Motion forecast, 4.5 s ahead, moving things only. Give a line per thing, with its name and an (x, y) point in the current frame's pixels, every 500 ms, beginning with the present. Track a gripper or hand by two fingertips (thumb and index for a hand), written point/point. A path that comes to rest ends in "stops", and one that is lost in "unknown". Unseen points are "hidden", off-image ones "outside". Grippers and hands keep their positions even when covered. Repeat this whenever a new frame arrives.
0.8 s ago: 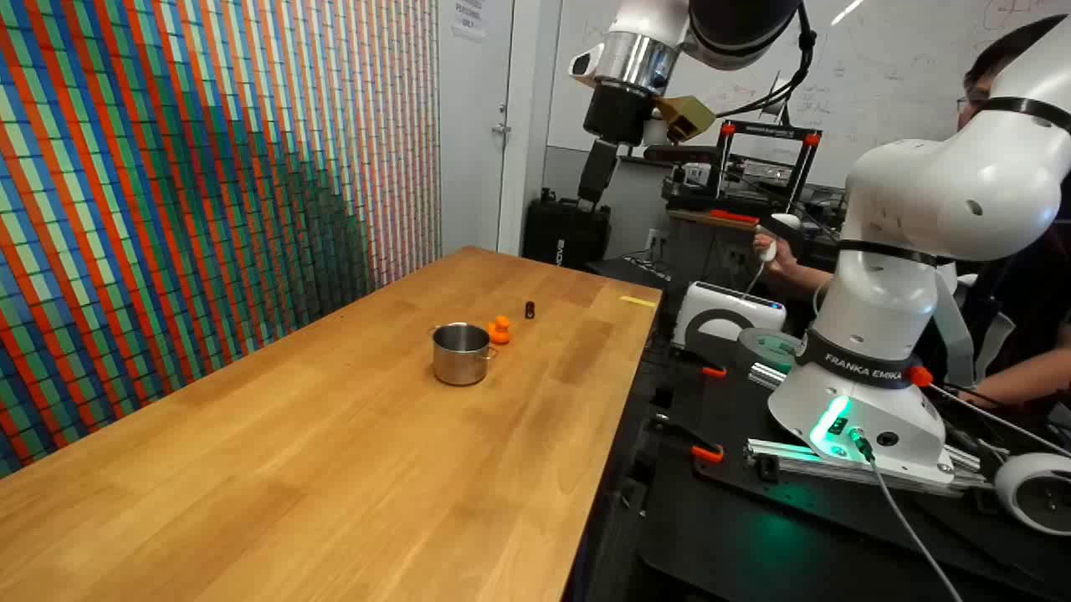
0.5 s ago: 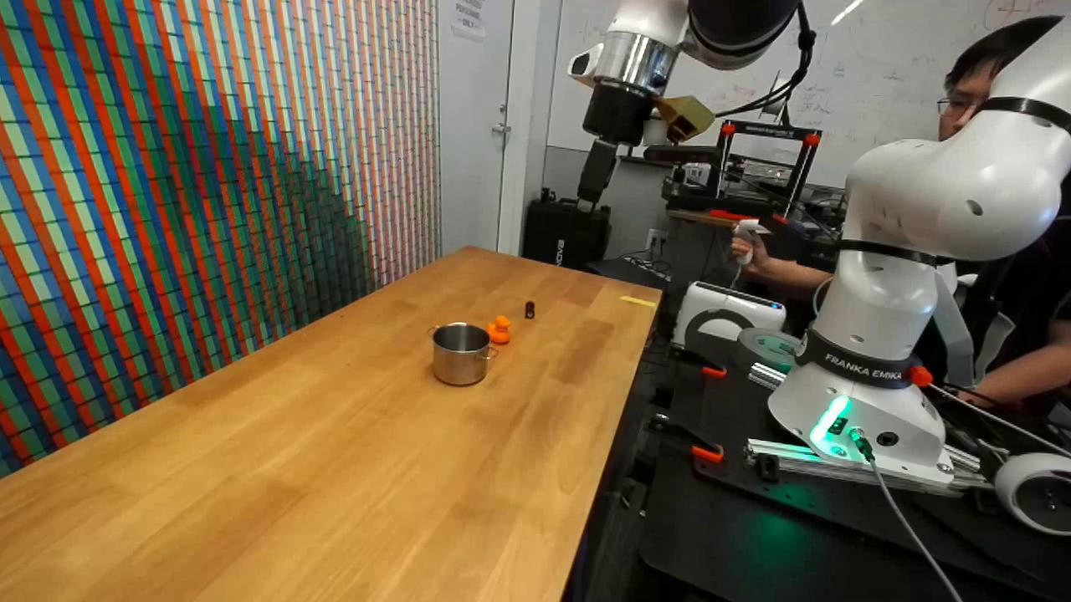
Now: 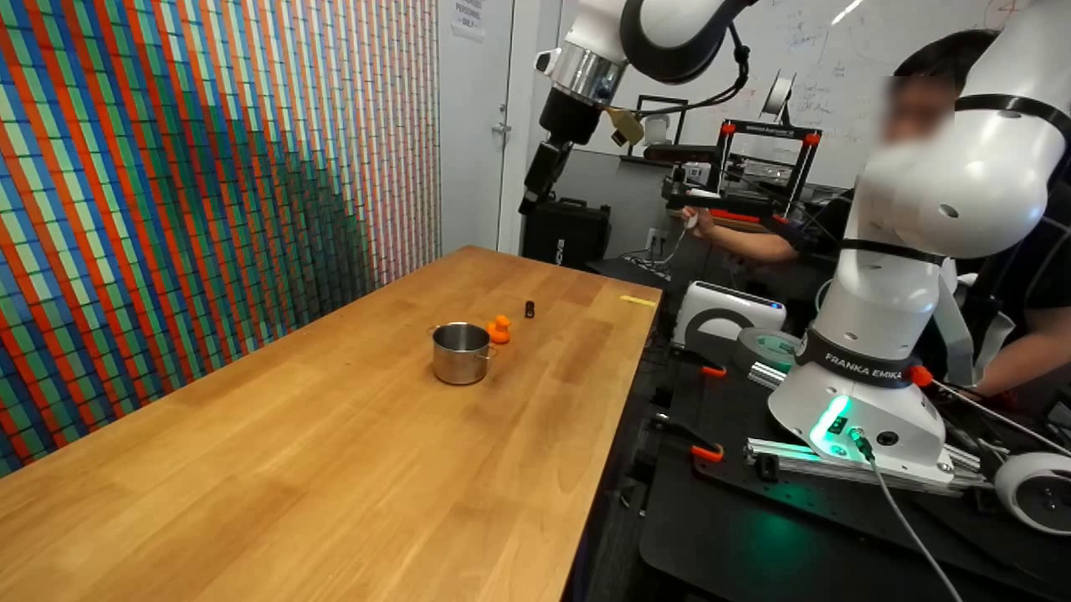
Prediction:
orange rubber duck: (499, 331) (499, 331) (499, 331) (499, 331) (502, 330) (504, 326) (480, 307) (458, 297) (455, 351) hidden
human hand on the left: (693, 209)/(679, 214) (683, 235)/(670, 239) (674, 260)/(661, 264) (667, 281)/(655, 285) (669, 284)/(659, 289) (672, 266)/(659, 271) (687, 239)/(673, 244) (686, 247)/(671, 255) (681, 246)/(666, 252) (717, 216)/(701, 216)
gripper: (538, 202)/(526, 215) (522, 226)/(507, 243) (529, 287)/(515, 309) (509, 312)/(491, 333) (508, 323)/(492, 341) (504, 330)/(494, 340) (482, 314)/(471, 322) (458, 300)/(445, 307) (464, 311)/(446, 322) (465, 281)/(440, 295)

